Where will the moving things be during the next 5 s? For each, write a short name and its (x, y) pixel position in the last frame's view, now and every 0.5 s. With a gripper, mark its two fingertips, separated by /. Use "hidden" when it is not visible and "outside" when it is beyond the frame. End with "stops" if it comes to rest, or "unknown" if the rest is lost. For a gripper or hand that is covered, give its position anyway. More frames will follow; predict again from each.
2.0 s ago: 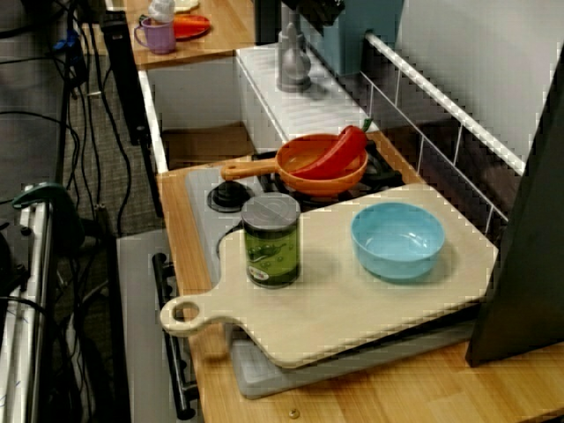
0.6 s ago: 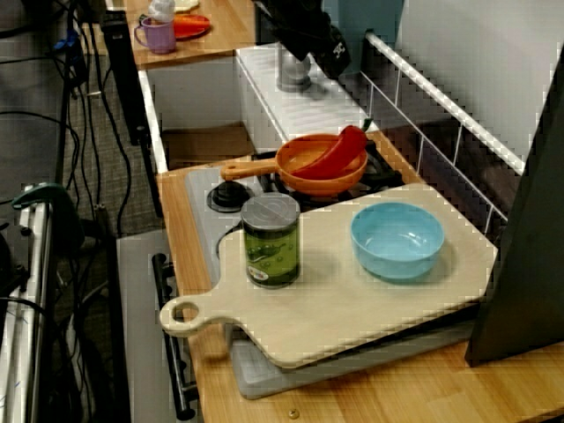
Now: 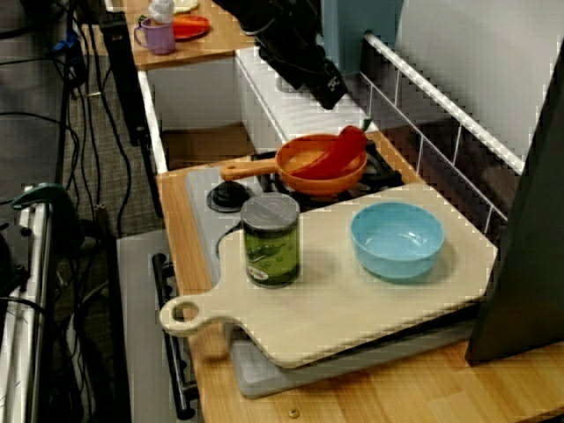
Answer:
red chili pepper: (337, 157) (337, 157) (337, 157) (334, 155) (330, 152) (330, 152) (330, 152) (330, 152) (330, 152) (327, 151) (324, 148)
black robot gripper: (333, 107)/(296, 88) (346, 130)/(311, 110) (353, 147)/(319, 125) (352, 149)/(316, 128) (346, 152)/(310, 132) (347, 150)/(311, 130) (349, 150)/(312, 131) (351, 153)/(313, 134) (351, 154)/(313, 135) (345, 164)/(312, 145) (339, 162)/(322, 147)

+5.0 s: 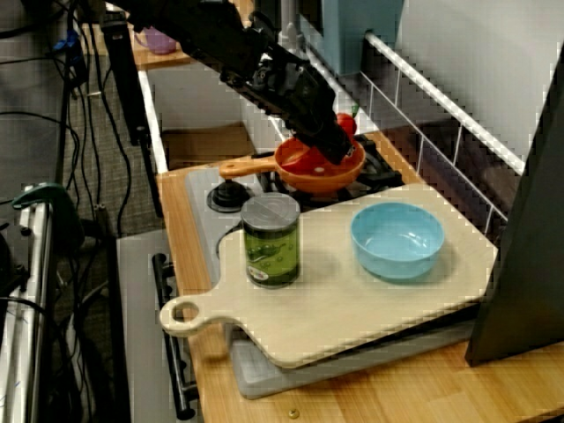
red chili pepper: (324, 148) (323, 136) (327, 108) (333, 87) (348, 89) (360, 104) (364, 133) (367, 165) (376, 186) (395, 192) (413, 197)
black robot gripper: (339, 162)/(322, 147) (338, 151)/(320, 136) (341, 122)/(323, 108) (349, 102)/(330, 89) (363, 107)/(346, 93) (375, 123)/(358, 108) (379, 155)/(362, 138) (381, 189)/(364, 171) (390, 211)/(373, 193) (410, 218)/(393, 198) (429, 224)/(412, 204)

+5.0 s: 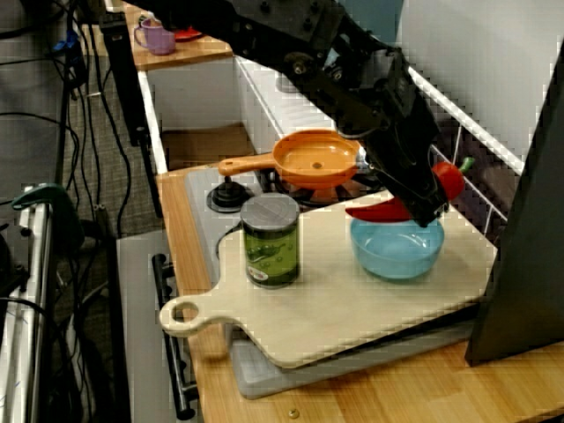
red chili pepper: (413, 197) (398, 192) (382, 192) (385, 205) (394, 221) (393, 226) stops
black robot gripper: (429, 224)/(412, 204) (413, 218)/(397, 198) (397, 217)/(380, 197) (398, 228)/(382, 208) (405, 240)/(389, 219) (409, 229)/(371, 194) (398, 183)/(367, 157) (380, 148)/(348, 125) (353, 93)/(323, 73) (312, 69)/(295, 51) (276, 70)/(264, 50)

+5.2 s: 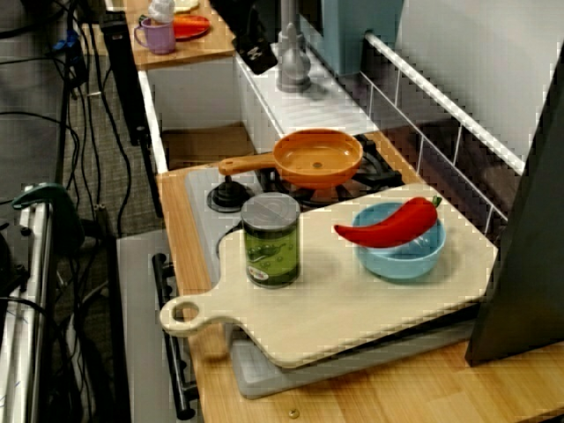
black robot gripper: (263, 72)/(251, 51) (239, 86)/(234, 61) (237, 106)/(238, 78) (236, 126)/(241, 95) (238, 151)/(245, 118) (242, 175)/(249, 140) (249, 179)/(254, 143) (256, 179)/(260, 144) (260, 180)/(263, 145) (260, 183)/(263, 149) (261, 182)/(263, 151)

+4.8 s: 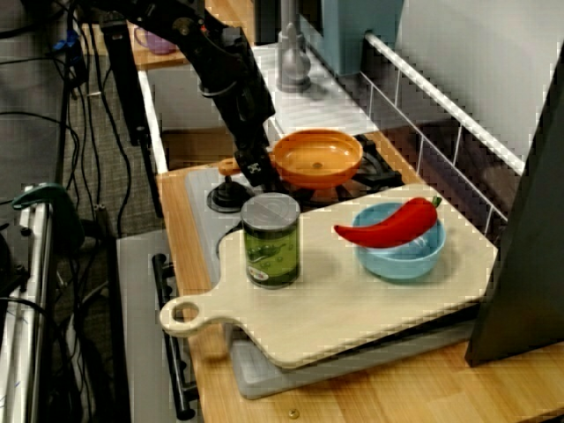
orange frying pan: (308, 160) (309, 155) (311, 151) (313, 146) (316, 137) (317, 111) (317, 88) (315, 58) (316, 29) (316, 4) (308, 0)
black robot gripper: (260, 184)/(263, 152) (264, 179)/(265, 151) (267, 175)/(266, 150) (271, 170)/(268, 149) (274, 157)/(271, 138) (274, 131)/(271, 113) (273, 108)/(270, 91) (270, 79)/(267, 63) (269, 51)/(266, 36) (270, 25)/(266, 12) (273, 3)/(270, 0)

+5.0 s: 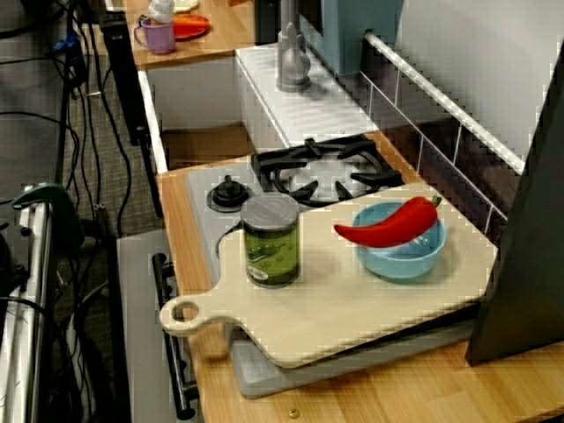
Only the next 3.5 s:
black robot gripper: (273, 3)/(270, 0) (281, 16)/(273, 4) (277, 15)/(271, 3) (270, 10)/(266, 1) (266, 8)/(263, 0) (264, 9)/(262, 0) (264, 8)/(262, 0) (271, 13)/(267, 0)

